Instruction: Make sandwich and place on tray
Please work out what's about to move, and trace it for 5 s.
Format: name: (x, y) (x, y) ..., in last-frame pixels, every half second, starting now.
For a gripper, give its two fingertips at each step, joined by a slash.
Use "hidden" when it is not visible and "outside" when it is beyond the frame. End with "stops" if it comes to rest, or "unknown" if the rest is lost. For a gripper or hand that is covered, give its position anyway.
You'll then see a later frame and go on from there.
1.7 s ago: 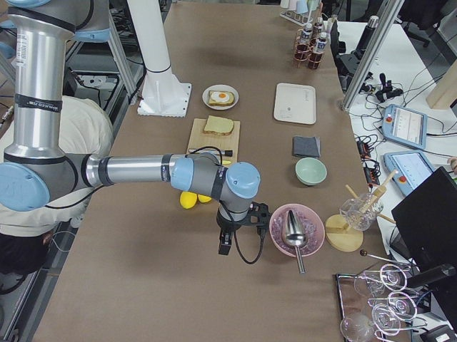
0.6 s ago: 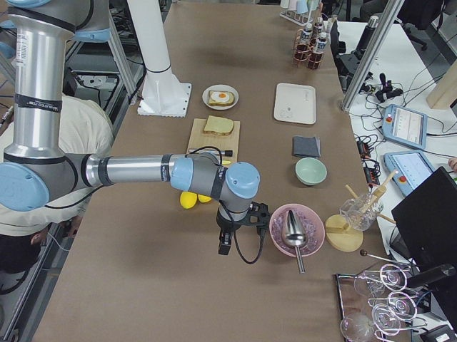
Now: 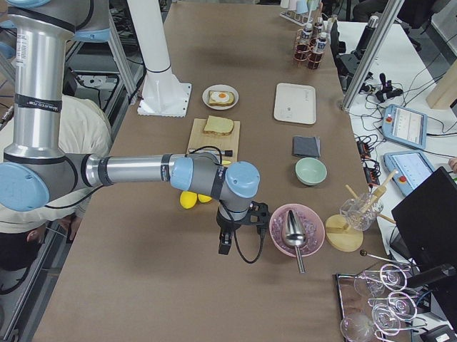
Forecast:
robot's left gripper: outside outside outside outside outside outside outside outside (270, 12)/(265, 13) (260, 36)/(257, 38) (251, 52)/(248, 55)
robot's right gripper: (225, 225)/(222, 250) (225, 225)/(222, 250) (225, 225)/(222, 250) (225, 224)/(222, 250) (225, 224)/(222, 250) (224, 224)/(222, 250) (230, 220)/(228, 245) (248, 207)/(249, 232) (261, 179)/(263, 200) (260, 144)/(260, 162) (249, 126)/(246, 141)

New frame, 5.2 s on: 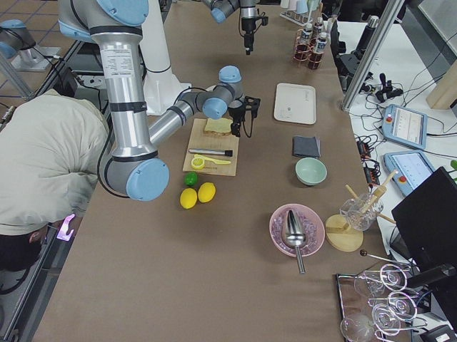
plain bread slice: (218, 125) (218, 125) (218, 125) (218, 125) (218, 125) (218, 125) (218, 124) (218, 121) (220, 109) (221, 97) (222, 89)
robot's right gripper: (243, 123)/(239, 137) (233, 123)/(228, 135) (230, 129)/(227, 136) (227, 130)/(225, 137) (226, 131)/(224, 137) (225, 130)/(223, 137) (224, 132)/(223, 134) (226, 128)/(226, 128) (231, 117)/(231, 118) (230, 97)/(229, 98) (226, 91)/(226, 92)

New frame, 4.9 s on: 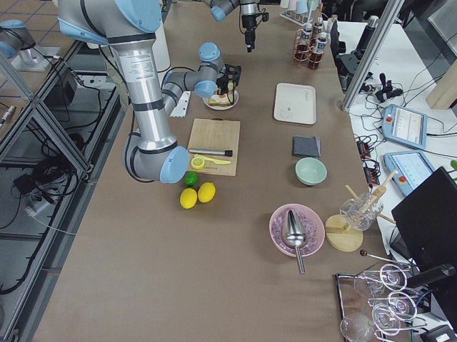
robot's left gripper: (252, 51)/(249, 54) (252, 50)/(249, 54) (252, 50)/(249, 54) (252, 51)/(249, 54) (252, 51)/(249, 54) (251, 52)/(248, 56) (247, 57)/(243, 60) (241, 63)/(237, 67) (235, 67)/(231, 71) (224, 78)/(220, 83) (223, 82)/(219, 86)
robot's right gripper: (227, 91)/(226, 92) (224, 93)/(224, 94) (223, 96)/(223, 96) (224, 96)/(224, 97) (232, 89)/(230, 101) (246, 108)/(244, 123) (260, 138)/(259, 154) (253, 182)/(257, 202) (234, 215)/(239, 239) (232, 220)/(237, 245) (233, 220)/(238, 245)

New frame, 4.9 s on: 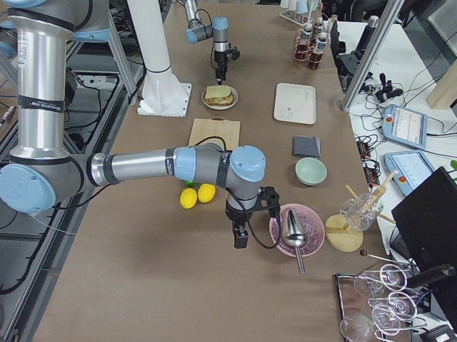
plain bread slice: (218, 93) (218, 93) (218, 93) (218, 93) (218, 93) (217, 93) (225, 89) (233, 85) (256, 82) (280, 80) (289, 86)
round white plate: (220, 97) (220, 97) (220, 97) (220, 97) (220, 97) (219, 97) (227, 93) (235, 89) (258, 86) (281, 83) (291, 91)
bread slice with fried egg: (221, 98) (221, 98) (221, 98) (221, 98) (220, 98) (219, 98) (228, 94) (236, 90) (259, 87) (282, 84) (292, 91)
robot's left gripper: (223, 81)/(219, 86) (223, 84)/(220, 87) (222, 86)/(221, 88) (222, 86)/(221, 88) (222, 87)/(221, 89) (223, 89)/(222, 89) (227, 87)/(226, 87) (238, 80)/(238, 80) (257, 76)/(257, 77) (280, 74)/(280, 74) (292, 79)/(292, 79)
robot's right gripper: (233, 220)/(238, 245) (233, 220)/(238, 245) (233, 220)/(238, 245) (233, 220)/(237, 245) (232, 220)/(237, 246) (232, 220)/(236, 246) (232, 221)/(236, 246) (232, 227)/(236, 253) (232, 231)/(236, 257) stops

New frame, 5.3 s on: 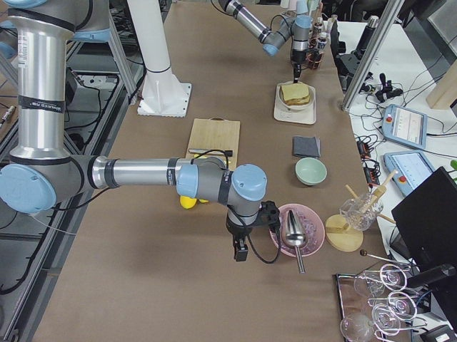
robot's left gripper: (294, 84)/(294, 84) (294, 87)/(294, 88) (294, 80)/(295, 85) (280, 66)/(280, 70) (262, 45)/(261, 48) (259, 19)/(256, 22) (261, 0)/(256, 5) outside outside stops

